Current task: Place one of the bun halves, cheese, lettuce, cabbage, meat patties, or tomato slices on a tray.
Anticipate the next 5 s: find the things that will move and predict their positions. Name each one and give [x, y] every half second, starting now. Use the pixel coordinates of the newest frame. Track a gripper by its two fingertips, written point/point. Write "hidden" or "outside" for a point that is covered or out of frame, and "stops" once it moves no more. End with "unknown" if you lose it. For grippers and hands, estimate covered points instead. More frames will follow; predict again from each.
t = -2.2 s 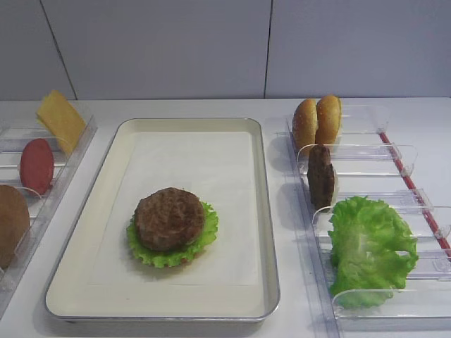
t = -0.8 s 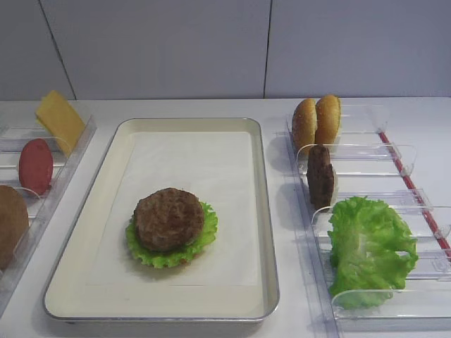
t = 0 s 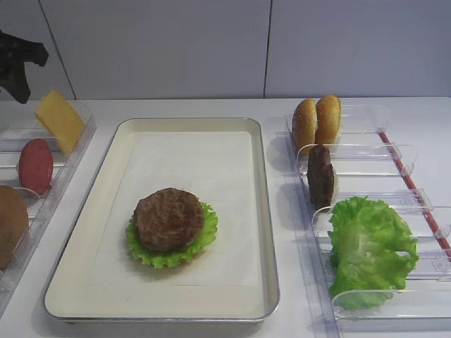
robot's left gripper: [2, 97]/[25, 97] [32, 99]/[52, 99] [44, 104]/[63, 104] [51, 103]/[57, 103] [39, 100]/[57, 100] [47, 96]/[65, 96] [40, 95]/[59, 95] [44, 104]/[63, 105] [50, 104]/[52, 104] [50, 105]/[51, 105] [53, 104]/[54, 104]

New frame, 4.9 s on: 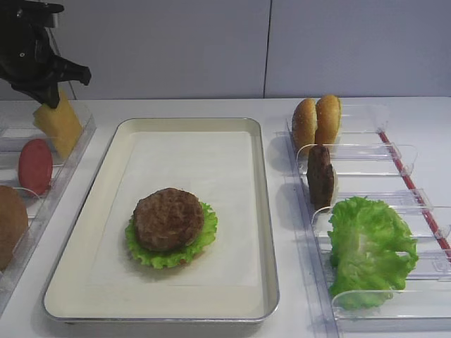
yellow cheese slice: [58, 123] [58, 123] [59, 124] [63, 125] [69, 114] [78, 89] [87, 65] [89, 67] [106, 121] [162, 182] [178, 179]
robot's left gripper: [53, 104]/[54, 104] [49, 102]/[57, 102] [44, 103]/[59, 104] [52, 103]/[58, 104] [58, 88]/[58, 88] [55, 61]/[55, 61] [69, 38]/[69, 38] [70, 29]/[70, 29] [97, 93]/[97, 93] [155, 149]/[155, 149] [172, 141]/[172, 141]

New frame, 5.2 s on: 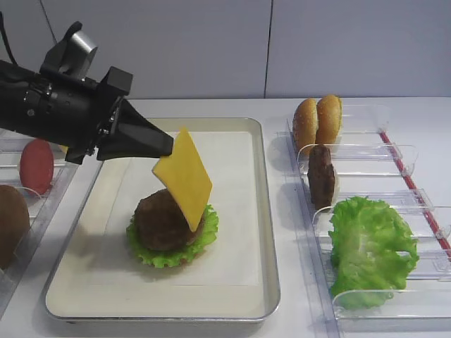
yellow cheese slice: [184, 178] [179, 198] [171, 207] [165, 210] [170, 215] [168, 217] stops
robot's left gripper: [171, 150]/[171, 150] [160, 172]/[160, 172] [143, 187]/[143, 187] [138, 190]/[138, 190] [144, 193]/[144, 193] [136, 202]/[142, 200] [94, 180]/[123, 176] outside/[32, 137] outside outside outside

